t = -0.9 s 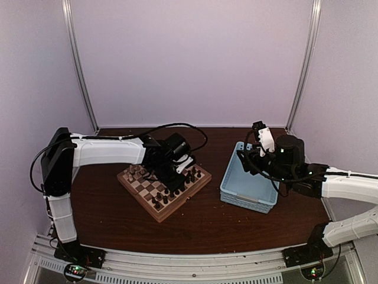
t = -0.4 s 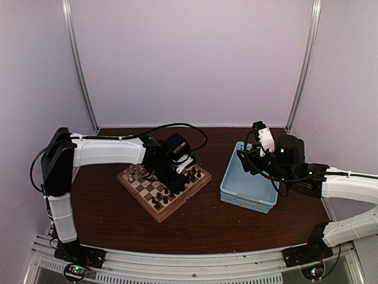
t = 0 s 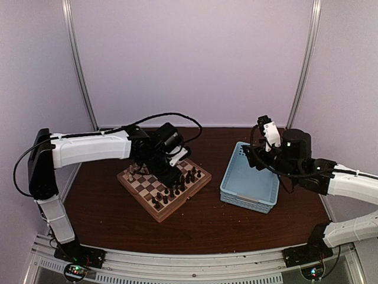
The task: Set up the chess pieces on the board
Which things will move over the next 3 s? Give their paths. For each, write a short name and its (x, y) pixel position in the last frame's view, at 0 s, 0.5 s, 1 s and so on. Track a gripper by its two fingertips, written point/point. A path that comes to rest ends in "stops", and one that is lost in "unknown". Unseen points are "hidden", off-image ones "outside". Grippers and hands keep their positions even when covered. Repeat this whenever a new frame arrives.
robot's left gripper: (168, 175)/(177, 183) (117, 133)/(140, 142) (94, 138)/(117, 140) (71, 149)/(91, 143) (75, 153)/(94, 148) (84, 160)/(101, 159) (95, 168)/(113, 172)
robot's right gripper: (243, 146)/(260, 141) (264, 127)/(286, 122) (275, 130)/(301, 128) (292, 153)/(313, 155) (285, 159)/(305, 160) (281, 155)/(301, 155) (281, 155)/(301, 155)

